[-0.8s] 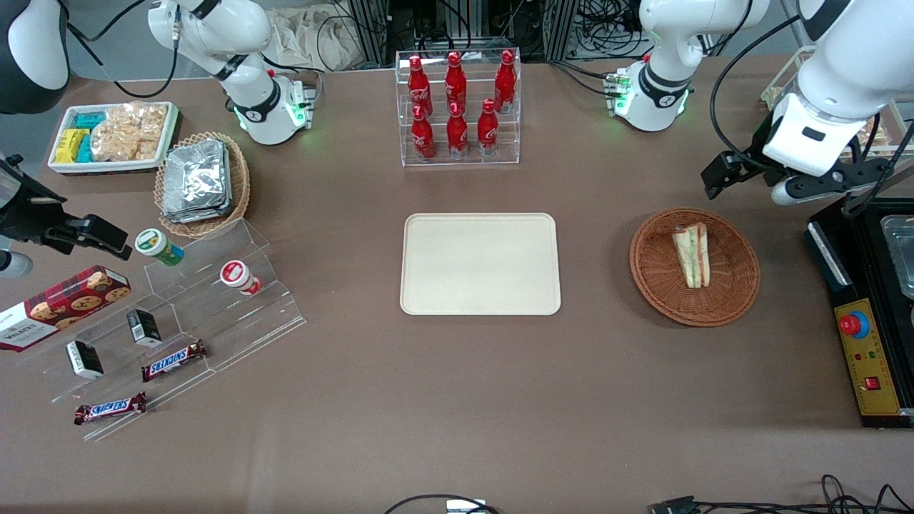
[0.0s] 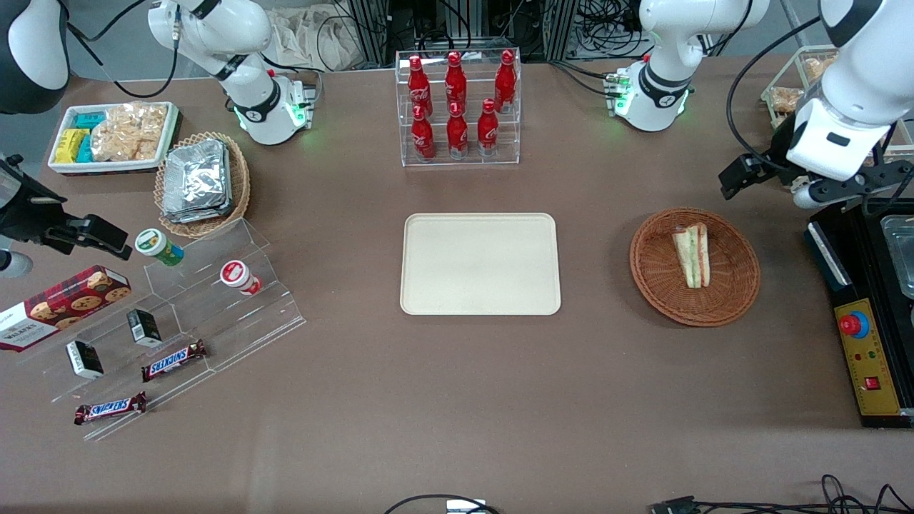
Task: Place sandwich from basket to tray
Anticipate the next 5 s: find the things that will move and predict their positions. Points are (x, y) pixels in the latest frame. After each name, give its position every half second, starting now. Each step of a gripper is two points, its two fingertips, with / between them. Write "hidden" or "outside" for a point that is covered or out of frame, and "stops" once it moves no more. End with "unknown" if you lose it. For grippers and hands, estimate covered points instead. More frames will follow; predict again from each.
sandwich: (693, 256) (693, 256) (693, 256) (693, 256) (698, 252) (709, 244) (724, 228) (747, 194) (633, 206) (554, 229) (541, 253)
gripper: (727, 194)/(780, 180) (710, 216)/(753, 203) (681, 242)/(718, 231) (680, 256)/(715, 247) (683, 257)/(706, 251) (694, 252)/(701, 250) (737, 222)/(744, 220) (753, 185)/(761, 184) (610, 187)/(618, 186) (550, 222)/(556, 222) (535, 253)/(541, 253)

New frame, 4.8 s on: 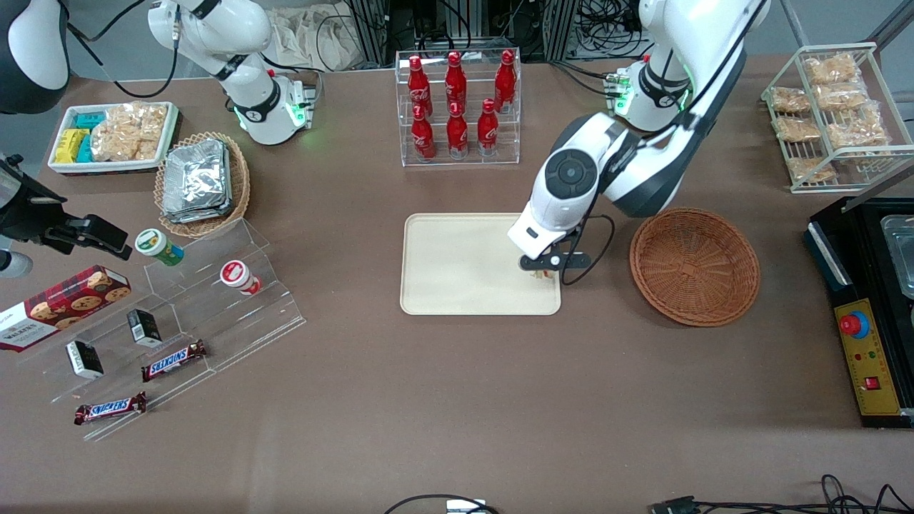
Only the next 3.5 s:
sandwich: (543, 250) (538, 257) (534, 264) stops
gripper: (540, 242)/(545, 242) (532, 263)/(537, 263) (526, 266)/(535, 265) (516, 268)/(550, 263) (534, 260)/(577, 250) (647, 225)/(701, 213) (753, 193)/(806, 181) (772, 193)/(825, 180)

